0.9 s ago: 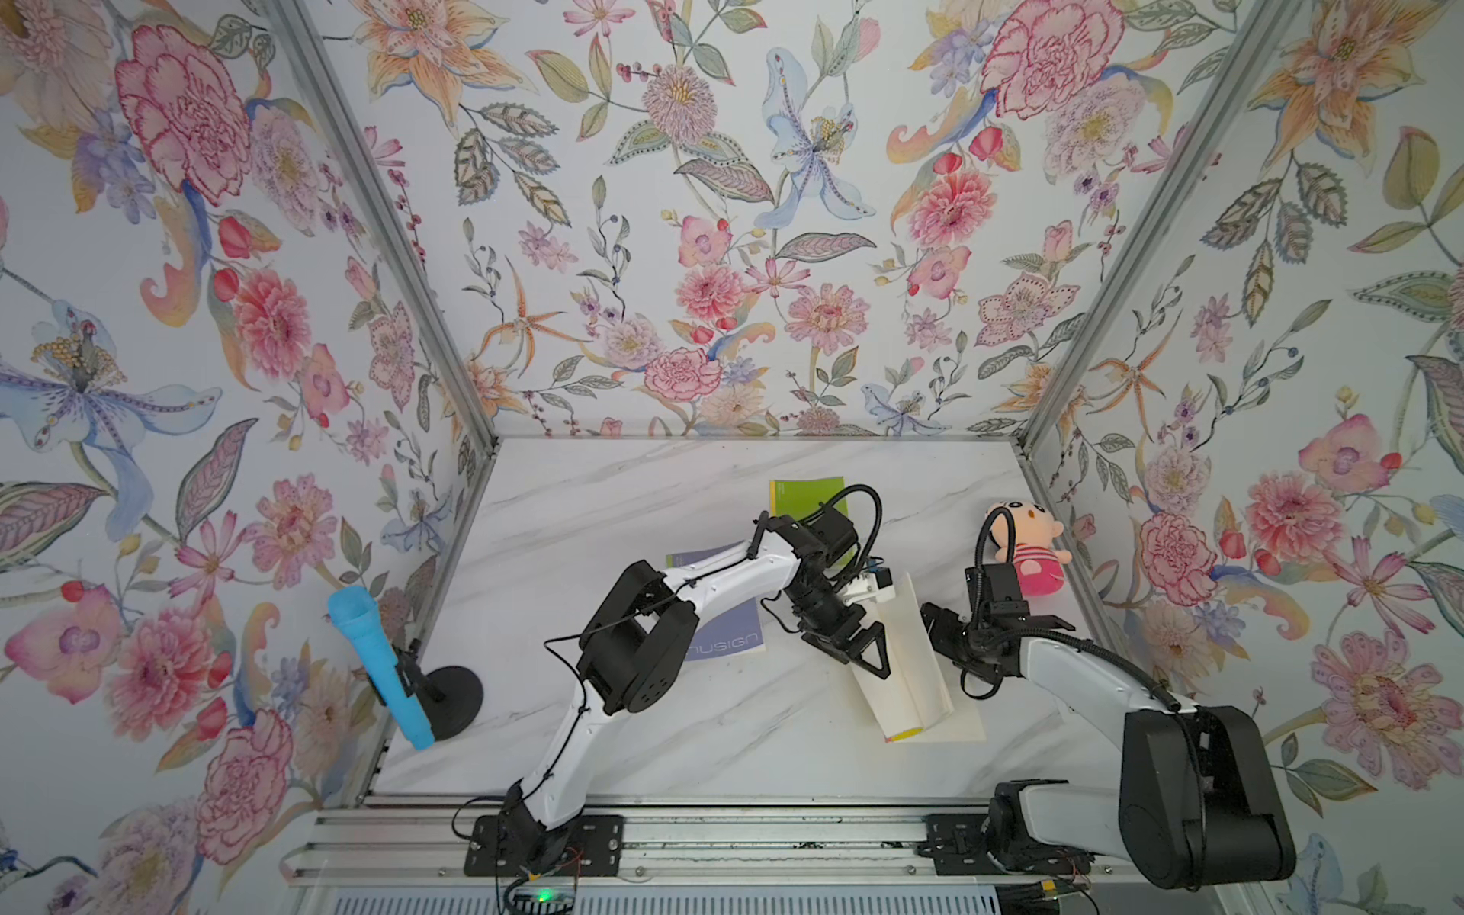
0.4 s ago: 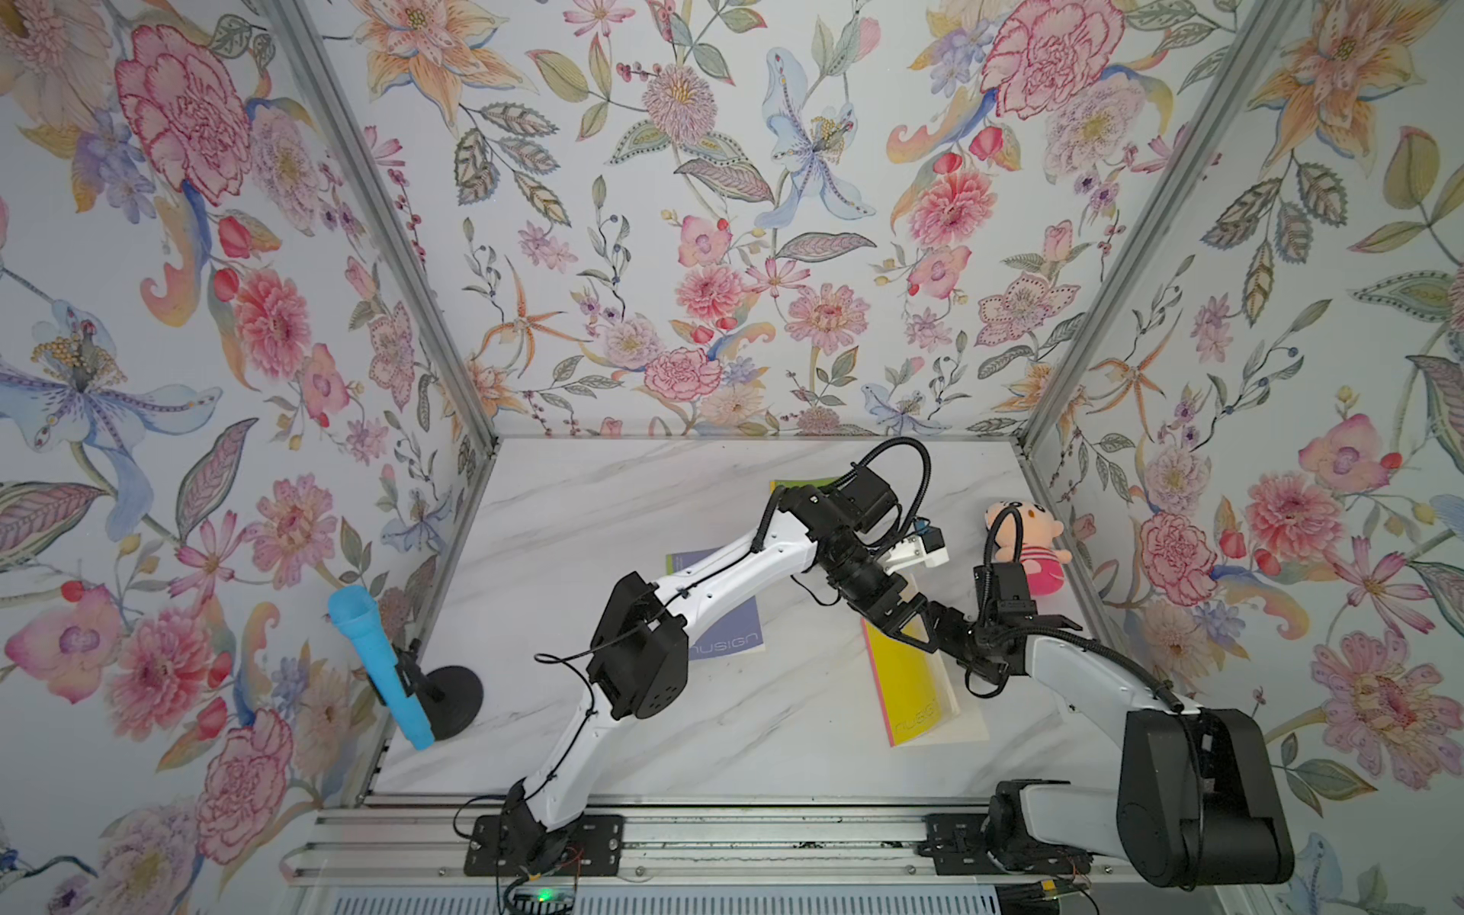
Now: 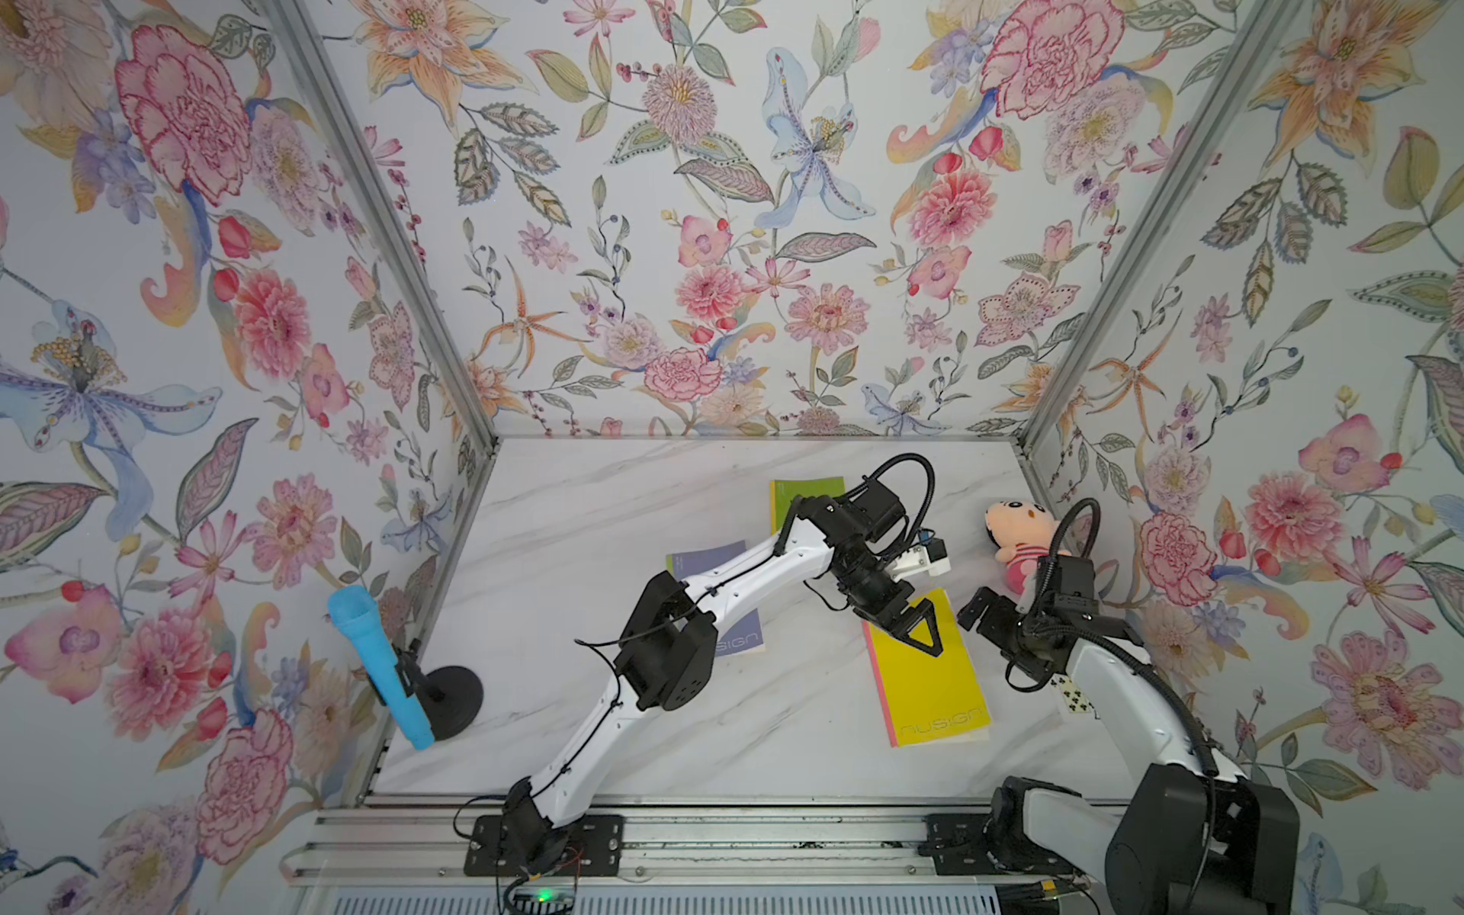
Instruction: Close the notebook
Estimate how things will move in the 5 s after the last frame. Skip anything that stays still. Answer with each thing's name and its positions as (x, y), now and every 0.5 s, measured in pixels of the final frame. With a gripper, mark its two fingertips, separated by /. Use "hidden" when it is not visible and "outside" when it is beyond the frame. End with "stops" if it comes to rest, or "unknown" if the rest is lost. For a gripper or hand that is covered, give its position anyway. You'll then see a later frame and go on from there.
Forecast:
robot's left gripper: (905, 633)/(939, 653) (875, 633)/(911, 656) (791, 597)/(829, 618) (775, 606)/(812, 631) (767, 607)/(804, 634) (757, 613)/(794, 642) (755, 616)/(793, 644) (773, 567)/(811, 596) (622, 497)/(675, 515) (506, 539)/(566, 537) (511, 553)/(571, 549)
robot's right gripper: (961, 614)/(1010, 651) (946, 586)/(995, 618) (931, 638)/(983, 669) (930, 654)/(983, 684) (918, 654)/(971, 682) (910, 652)/(963, 681) (906, 654)/(959, 683) (919, 648)/(974, 677) (939, 559)/(1000, 579) (958, 569)/(1020, 580) (949, 571)/(1008, 579)

